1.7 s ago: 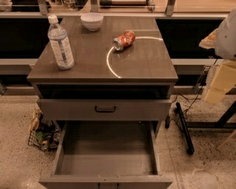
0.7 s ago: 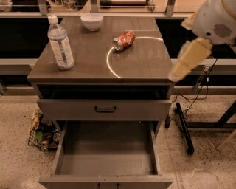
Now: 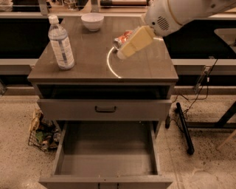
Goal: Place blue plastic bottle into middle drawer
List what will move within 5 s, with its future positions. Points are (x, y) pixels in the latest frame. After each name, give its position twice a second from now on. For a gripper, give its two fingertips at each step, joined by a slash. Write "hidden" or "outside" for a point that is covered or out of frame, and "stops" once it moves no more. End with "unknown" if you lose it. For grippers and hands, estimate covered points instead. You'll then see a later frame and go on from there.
clear plastic bottle with blue-white label: (61, 44) (61, 44) (61, 44) (61, 44) (61, 44) (61, 44) (60, 44) (60, 45) (75, 52) (95, 59) (104, 82)
robot gripper: (120, 56)/(142, 17) (104, 50)/(129, 18) (91, 55)/(117, 26) (79, 59)/(105, 33) (65, 52)/(91, 29) (53, 48)/(79, 24) (47, 45)/(67, 27) (46, 43)/(60, 31) (61, 47)/(77, 36) (82, 53)/(98, 44) (90, 76)/(108, 66)

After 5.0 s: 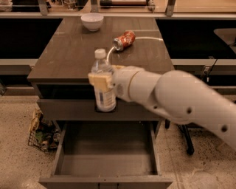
clear plastic bottle with blue-white label: (104, 82) (99, 90) (98, 96) (99, 99) (102, 111) (107, 128) (100, 134) (90, 135) (88, 140) (88, 145) (87, 149)
robot gripper: (90, 76)/(108, 66) (85, 85)/(103, 75) (84, 91)/(102, 81) (86, 97)/(101, 83) (91, 111)/(104, 96) (98, 129)/(108, 112) (93, 137)/(101, 119) (84, 140)/(91, 121) (83, 146)/(88, 127) (82, 151)/(88, 132) (82, 155)/(87, 137)

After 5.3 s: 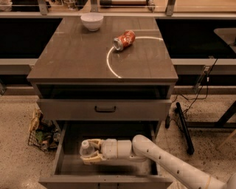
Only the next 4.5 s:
robot gripper: (81, 158)/(86, 141) (81, 159)/(86, 142) (80, 158)/(85, 142) (80, 158)/(85, 142) (82, 163)/(88, 137) (84, 164)/(92, 134) (87, 155)/(91, 138) (99, 162)/(104, 133) (114, 166)/(121, 131) (132, 145)/(135, 129)

